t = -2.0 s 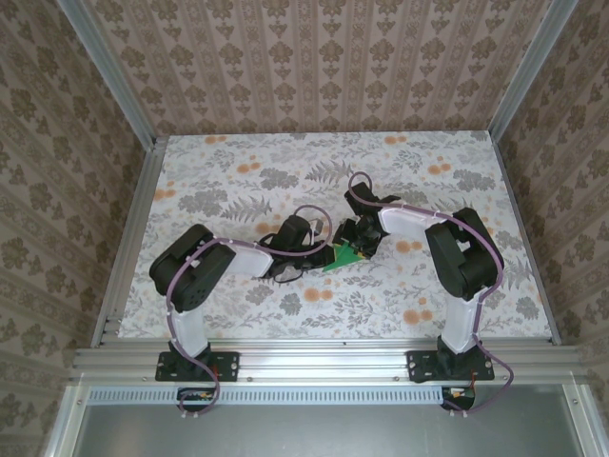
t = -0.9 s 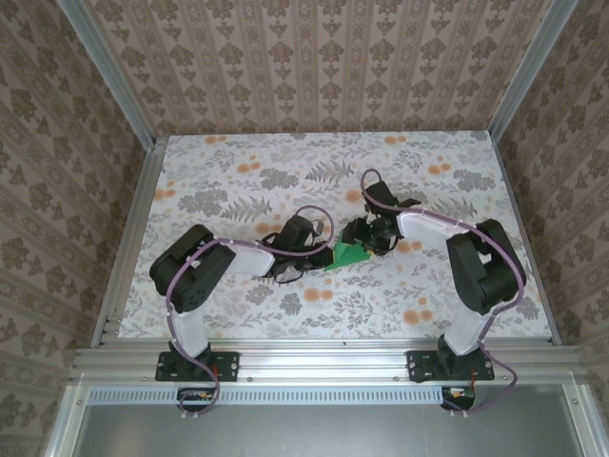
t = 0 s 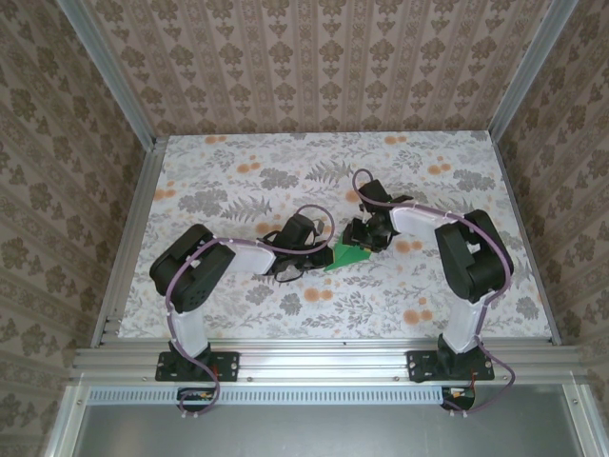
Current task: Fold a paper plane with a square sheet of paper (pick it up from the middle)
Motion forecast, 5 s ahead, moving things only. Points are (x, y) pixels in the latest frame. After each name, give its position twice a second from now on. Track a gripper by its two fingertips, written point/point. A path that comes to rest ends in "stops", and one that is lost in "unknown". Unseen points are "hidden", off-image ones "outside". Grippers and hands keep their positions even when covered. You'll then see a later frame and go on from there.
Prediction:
robot's right gripper: (348, 244)/(362, 248) (349, 244)/(364, 249) (350, 244)/(367, 249) (352, 245)/(367, 249) (351, 245)/(368, 249) (351, 244)/(368, 250) (349, 240)/(367, 247) (349, 235)/(351, 237) (342, 248)/(342, 248) (344, 248)/(344, 248) (353, 237)/(353, 237)

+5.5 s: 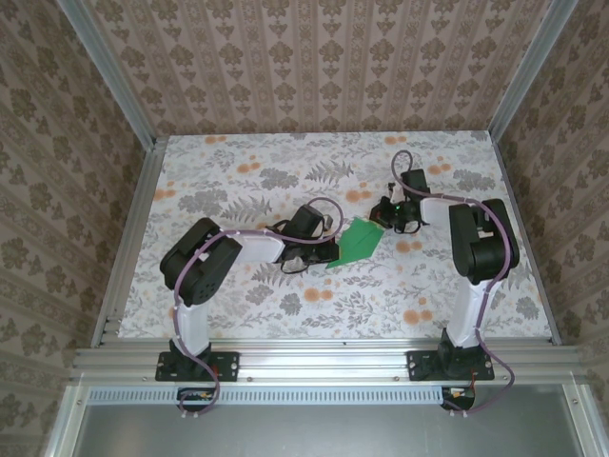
robot's left gripper: (336, 258)/(336, 258) (336, 259)/(336, 259) (337, 261)/(337, 261) (338, 261)/(338, 261) (338, 263)/(338, 263) (338, 263)/(338, 263) (338, 262)/(339, 262) (340, 264)/(340, 264) (333, 268)/(333, 268) (315, 276)/(316, 276) (317, 259)/(327, 259)
robot's right gripper: (369, 219)/(370, 219) (366, 213)/(368, 214) (357, 243)/(359, 244) (370, 235)/(372, 236) (384, 215)/(386, 217) (353, 247)/(354, 247) (352, 247)/(352, 247) (352, 247)/(353, 247) (352, 247)/(353, 248) (352, 247)/(353, 248) (348, 229)/(360, 236)

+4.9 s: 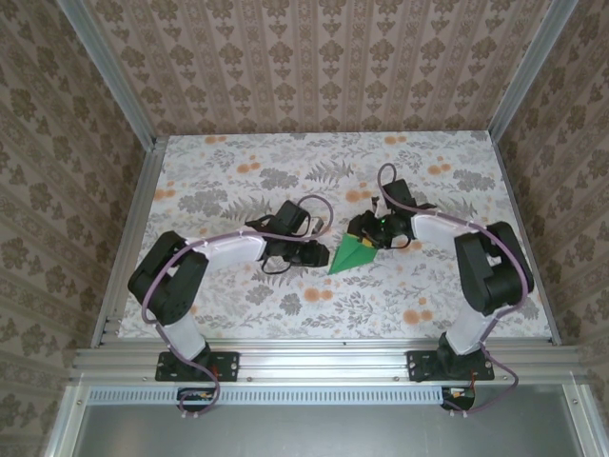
green folded paper: (356, 247) (356, 247) (354, 246) (353, 245) (360, 244) (358, 241) (355, 239) (346, 248) (337, 249) (336, 249) (318, 225)
robot's left gripper: (318, 262)/(326, 262) (313, 255)/(328, 253) (310, 252)/(326, 250) (311, 251)/(327, 248) (288, 247)/(309, 240) (234, 235)/(257, 218) (209, 239)/(232, 218) (207, 244)/(230, 224) (213, 249)/(237, 229) (236, 251)/(262, 236) (256, 253)/(279, 241)
robot's right gripper: (348, 234)/(358, 241) (354, 238)/(366, 247) (353, 239)/(362, 247) (351, 233)/(357, 239) (358, 232)/(358, 232) (367, 218)/(367, 218) (347, 231)/(349, 230) (322, 248)/(334, 241) (312, 236)/(331, 232) (331, 239)/(347, 236) (327, 233)/(328, 233)

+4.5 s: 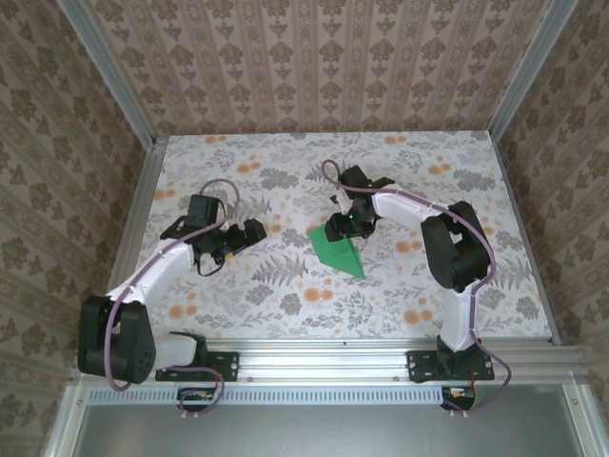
green folded paper: (336, 249) (318, 225) (303, 205) (300, 199) (297, 194) (306, 221) (312, 238) stops
robot's left gripper: (236, 251)/(261, 236) (255, 253)/(278, 241) (283, 239)/(302, 231) (286, 218)/(292, 213) (287, 212)/(287, 212) (297, 236)/(297, 236) (300, 248)/(300, 248) (300, 251)/(300, 251) (301, 250)/(301, 250) (301, 252)/(305, 251) (303, 258)/(307, 258)
robot's right gripper: (331, 239)/(347, 236) (328, 233)/(329, 233) (313, 188)/(313, 189) (310, 184)/(310, 185) (308, 185)/(308, 189) (330, 207)/(338, 218) (316, 240)/(321, 242) (310, 246)/(314, 247) (313, 254)/(317, 255) stops

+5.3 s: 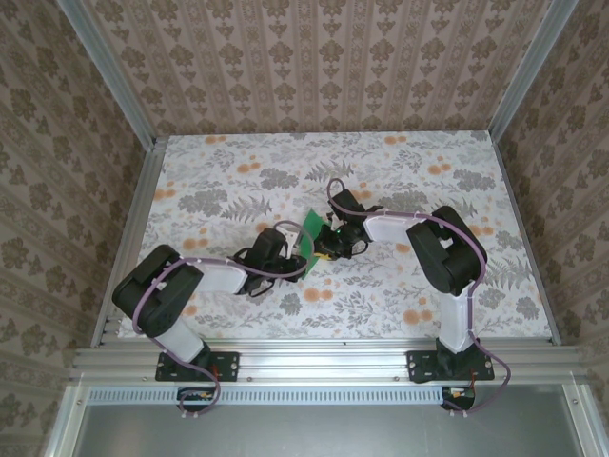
green folded paper: (312, 241) (315, 241) (315, 241) (316, 241) (314, 241) (312, 241) (315, 241) (322, 246) (324, 248) stops
robot's right gripper: (315, 255)/(318, 256) (315, 251)/(320, 254) (318, 247)/(320, 248) (319, 249)/(321, 250) (319, 248)/(321, 249) (319, 248)/(321, 249) (318, 246)/(322, 249) (320, 233)/(328, 240) (313, 234)/(326, 247) (317, 240)/(324, 246) (317, 242)/(328, 249)

